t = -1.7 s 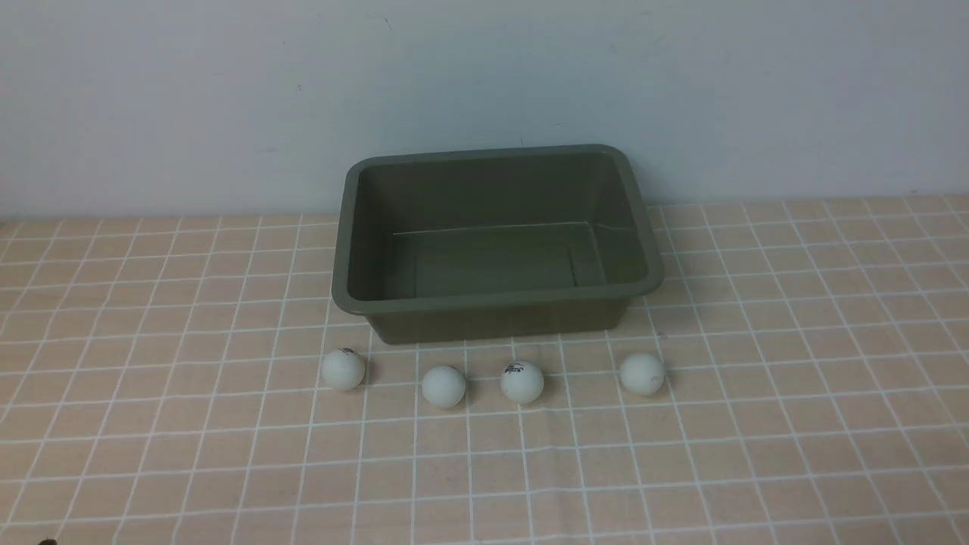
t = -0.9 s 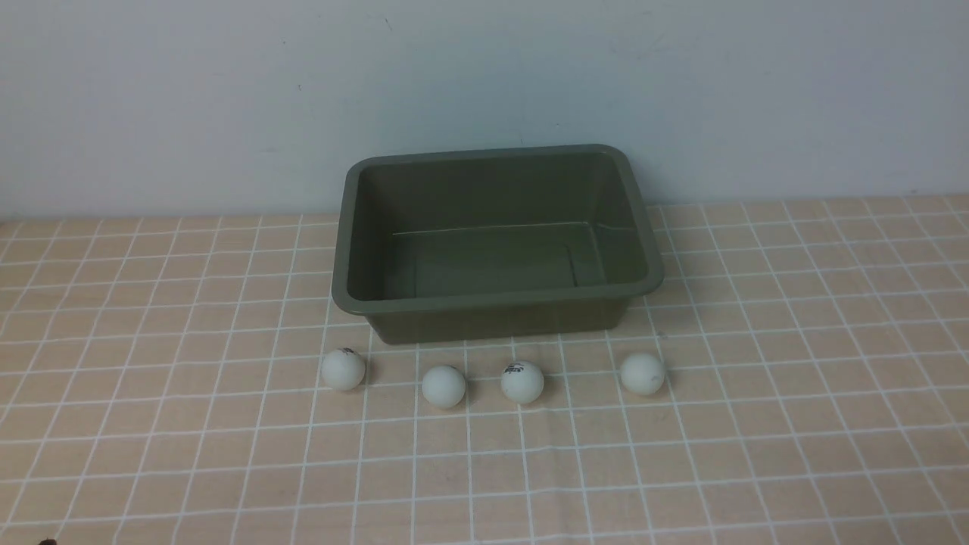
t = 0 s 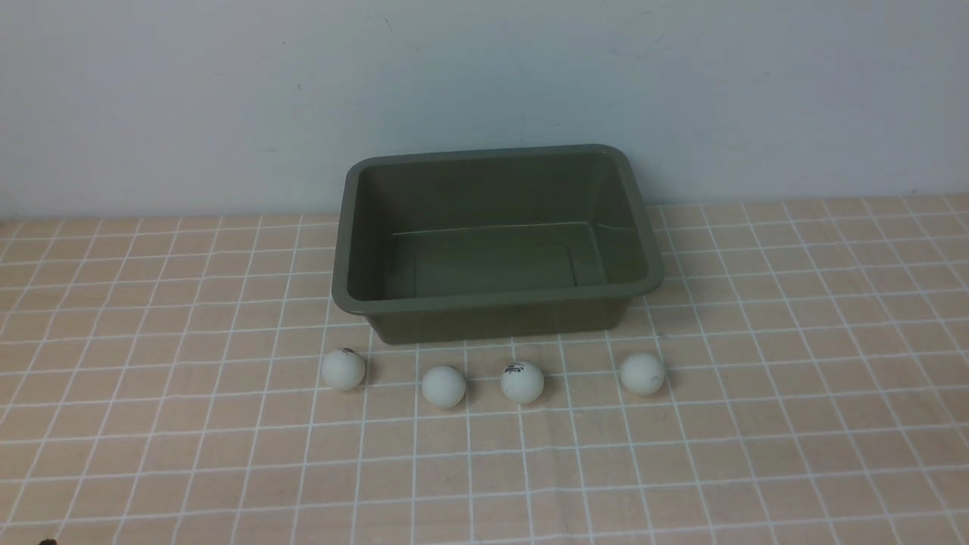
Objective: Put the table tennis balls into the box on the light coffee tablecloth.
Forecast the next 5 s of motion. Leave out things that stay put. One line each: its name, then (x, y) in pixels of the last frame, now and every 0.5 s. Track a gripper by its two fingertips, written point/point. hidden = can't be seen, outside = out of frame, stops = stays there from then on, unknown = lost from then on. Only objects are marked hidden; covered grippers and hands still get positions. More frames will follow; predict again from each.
white table tennis ball: (344, 369) (344, 369) (344, 369) (344, 369) (344, 369) (344, 369) (344, 369) (344, 369) (344, 369) (344, 369) (398, 330)
robot's left gripper: outside outside outside/(49, 510) outside (84, 371)/(148, 382) (238, 349)/(276, 369) (273, 337)/(307, 349) (320, 347)/(353, 365) (335, 348)/(367, 367) (339, 359)/(369, 378) (360, 366)/(387, 377)

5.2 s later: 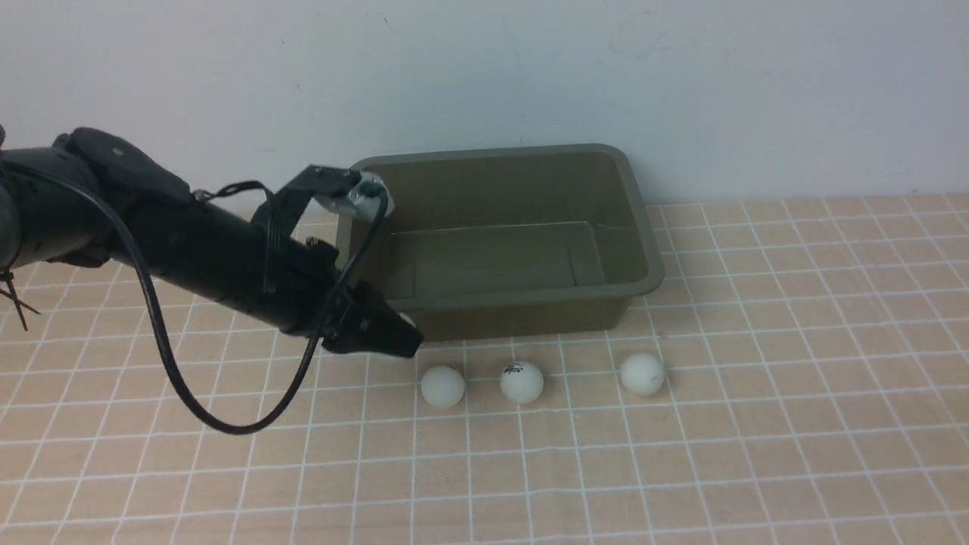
white table tennis ball: (398, 330) (400, 244) (468, 263) (527, 224) (549, 222) (571, 220) (580, 220) stops
robot's left gripper: (388, 342)/(411, 355) (399, 231)/(425, 244) (368, 224)/(387, 224) (381, 486)/(381, 486) (429, 407)/(470, 430) (442, 371)/(490, 390) (440, 387)/(487, 405) (402, 378)/(449, 392) (429, 371)/(476, 388) (436, 377)/(471, 392) (430, 378)/(462, 393)

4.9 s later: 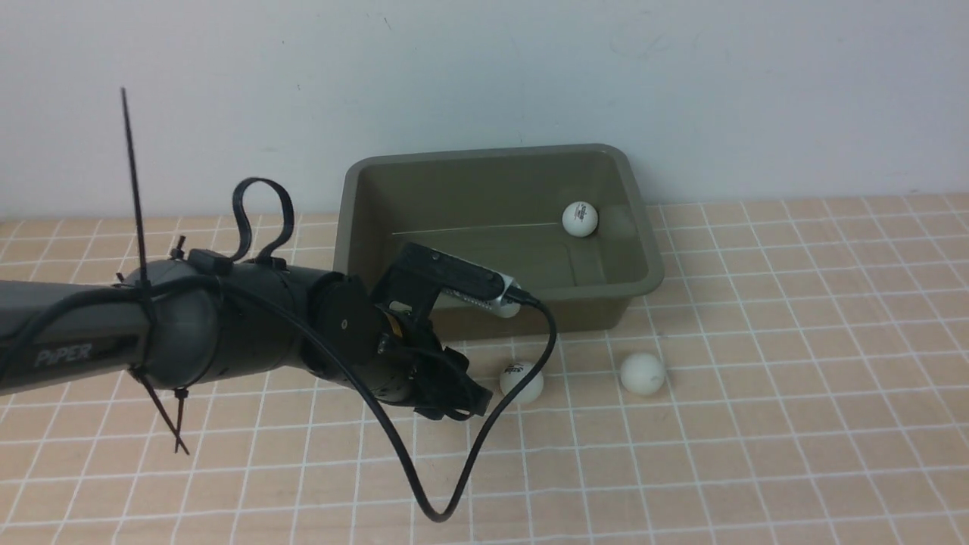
white table tennis ball: hidden (441, 298) (433, 258) (444, 242) (460, 232) (476, 231) (483, 232) (482, 232) (479, 232) stops
white table tennis ball: (642, 374) (642, 374) (642, 374) (642, 374) (642, 374) (642, 374) (642, 374) (642, 374) (642, 374) (649, 374) (690, 324)
robot's left gripper: (434, 380)/(466, 395) (421, 286)/(456, 304) (411, 214)/(442, 230) (377, 227)/(419, 248) (323, 293)/(334, 299) (240, 409)/(248, 417) (245, 408)/(253, 416) (243, 427)/(251, 436) stops
robot's right gripper: outside outside outside outside (941, 528)/outside (817, 316)/(848, 296) (669, 325)/(697, 310) (640, 349)/(687, 334) (631, 377)/(674, 360) (616, 376)/(651, 364) (668, 339)/(700, 327)

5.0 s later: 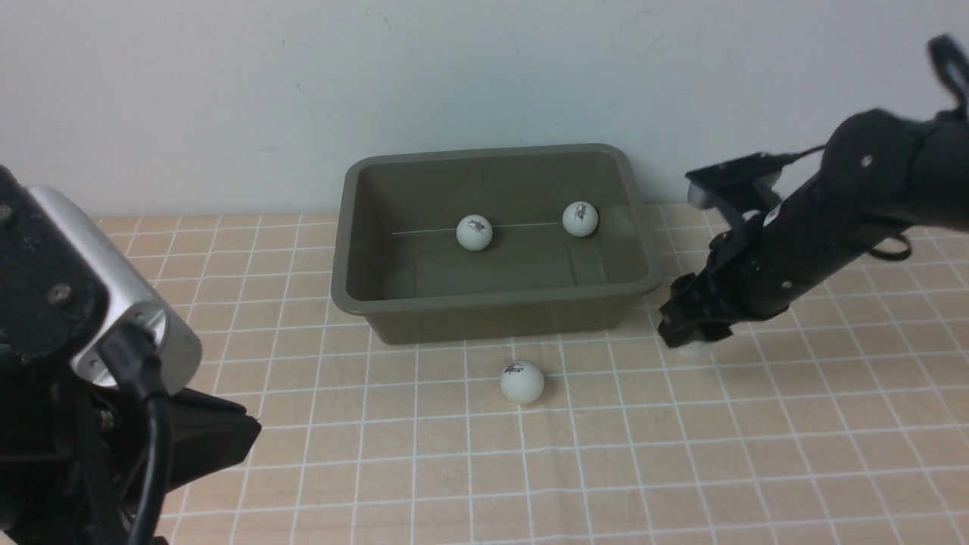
white table tennis ball: (522, 381) (522, 381) (522, 381) (522, 381) (522, 381) (522, 381) (522, 381) hidden hidden (547, 354) (554, 282)
white table tennis ball: (690, 324) (600, 209) (562, 268) (528, 256) (509, 228) (527, 223) (539, 224) (529, 226) (522, 229) (530, 229) (532, 229)
robot's left gripper: (238, 428)/(245, 437) (238, 426)/(246, 435) (238, 427)/(246, 436) (240, 416)/(247, 425) (243, 387)/(251, 395) (243, 388)/(251, 396) (244, 400)/(251, 409) stops
robot's right gripper: (668, 339)/(700, 327) (579, 200)/(607, 192) (543, 170)/(582, 159) (667, 17)/(705, 13) (622, 227)/(622, 227) (569, 373)/(571, 371) (512, 403)/(557, 380) (506, 383)/(554, 363) (494, 392)/(540, 373) (510, 398)/(541, 378) (570, 238)/(605, 221)

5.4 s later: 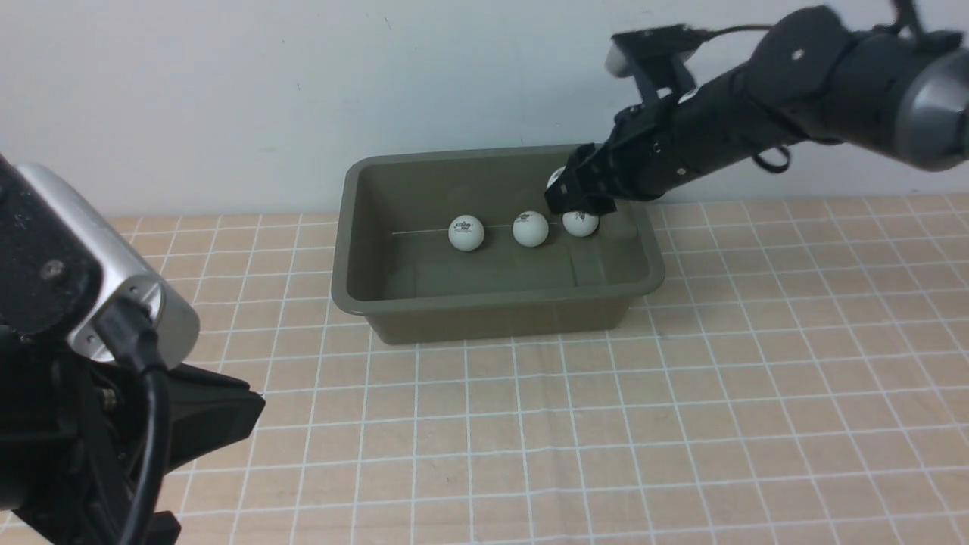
white table tennis ball: (565, 185) (546, 245) (526, 256) (513, 250) (507, 252) stops
robot's left gripper: (243, 404)/(250, 413) (242, 404)/(250, 413) (242, 403)/(250, 412) (243, 404)/(251, 412) (245, 418)/(252, 426) (247, 420)/(254, 429) (250, 420)/(257, 429) (257, 436)/(264, 445) (269, 439)/(275, 448) (307, 392)/(314, 400) (183, 320)/(192, 328)
robot's right gripper: (552, 203)/(583, 194) (606, 114)/(650, 98) outside outside outside outside outside outside outside outside outside

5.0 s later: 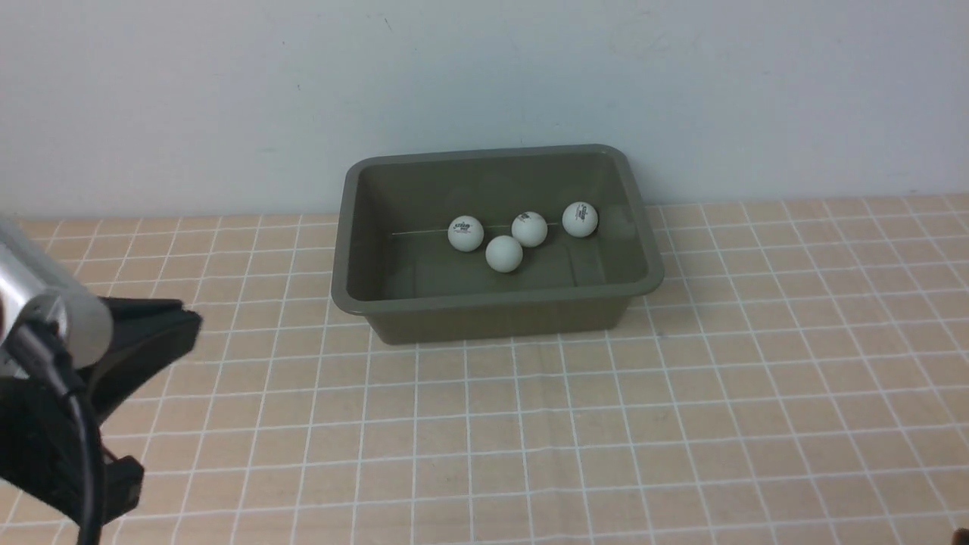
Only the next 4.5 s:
robot's left gripper: (183, 320)/(192, 328) (18, 424)/(32, 427) (34, 477)/(47, 479) outside outside stops

